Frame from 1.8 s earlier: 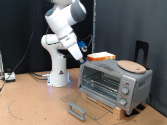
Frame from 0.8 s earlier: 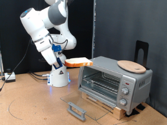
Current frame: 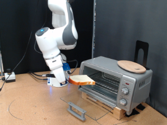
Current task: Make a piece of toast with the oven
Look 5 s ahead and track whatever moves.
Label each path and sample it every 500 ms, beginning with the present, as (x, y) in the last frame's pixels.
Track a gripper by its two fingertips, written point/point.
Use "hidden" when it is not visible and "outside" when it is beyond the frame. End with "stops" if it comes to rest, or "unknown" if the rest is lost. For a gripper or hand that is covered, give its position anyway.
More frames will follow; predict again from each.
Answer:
slice of bread: (82, 80) (93, 79) (104, 79) (105, 80) (104, 80) (104, 80) (106, 80) stops
black fork with blue grip block: (63, 79) (76, 79) (89, 78) (88, 78) (80, 79) (78, 78) (79, 77) (78, 75) (76, 71) (74, 67) (78, 61)
gripper: (63, 82)/(62, 79) (78, 83)/(75, 80) (90, 81)/(87, 79) (89, 81)/(85, 79) (81, 82)/(77, 79) (79, 82)/(75, 79) (82, 80)/(79, 78) (72, 82)/(69, 80) (66, 83)/(64, 80) (72, 72)/(70, 70) (75, 62)/(72, 61)

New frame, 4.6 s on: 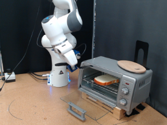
black fork with blue grip block: (73, 67) (79, 60) (88, 54) (97, 52) (103, 56) (108, 57) stops
gripper: (73, 69)/(71, 67) (76, 62)/(73, 61) (91, 55)/(86, 54) (99, 53)/(94, 52) (105, 58)/(101, 57) (110, 61)/(103, 59) (112, 60)/(103, 58) (111, 53)/(102, 53) (109, 49)/(100, 49) (103, 49)/(94, 49) (91, 50)/(84, 50)

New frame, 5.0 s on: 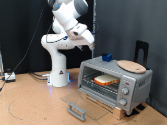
gripper: (91, 50)/(84, 50) (85, 51)/(79, 50) (81, 55)/(83, 50) (79, 57)/(83, 48) (69, 64)/(76, 51) (68, 67)/(73, 54) (59, 80)/(67, 67) (58, 82)/(65, 69) (50, 90)/(57, 76) (48, 91)/(55, 77) (46, 102)/(53, 89)

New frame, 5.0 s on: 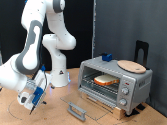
glass oven door with grey handle: (87, 104) (87, 104) (87, 104) (90, 98) (92, 91) (96, 86) (97, 85) (99, 83) stops
gripper: (46, 102)/(53, 89) (50, 106)/(56, 93) (63, 102)/(68, 89) (68, 92)/(70, 79) (72, 82)/(73, 68) (79, 76)/(79, 63) (84, 69)/(84, 57) (74, 76)/(78, 63) (69, 79)/(74, 66) (74, 80)/(77, 66) (77, 81)/(79, 67)

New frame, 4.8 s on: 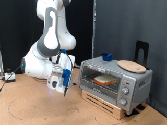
gripper: (75, 84)/(79, 69) (80, 86)/(82, 71) (83, 96)/(87, 80) (88, 99)/(91, 83) (90, 102)/(93, 87) (97, 110)/(101, 95) (108, 114)/(112, 98) (110, 114)/(114, 99) (115, 110)/(118, 97) (119, 105)/(120, 101) (119, 103)/(120, 103)

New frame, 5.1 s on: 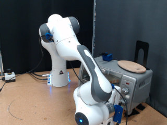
gripper: (120, 103)/(120, 103) (119, 105)/(120, 101) (118, 110)/(121, 97) (119, 110)/(122, 96) (120, 106)/(122, 99) (121, 103)/(121, 101) (121, 103)/(121, 101) (121, 103)/(121, 102) (121, 103)/(121, 102) (120, 106)/(118, 97) (107, 108)/(108, 92)

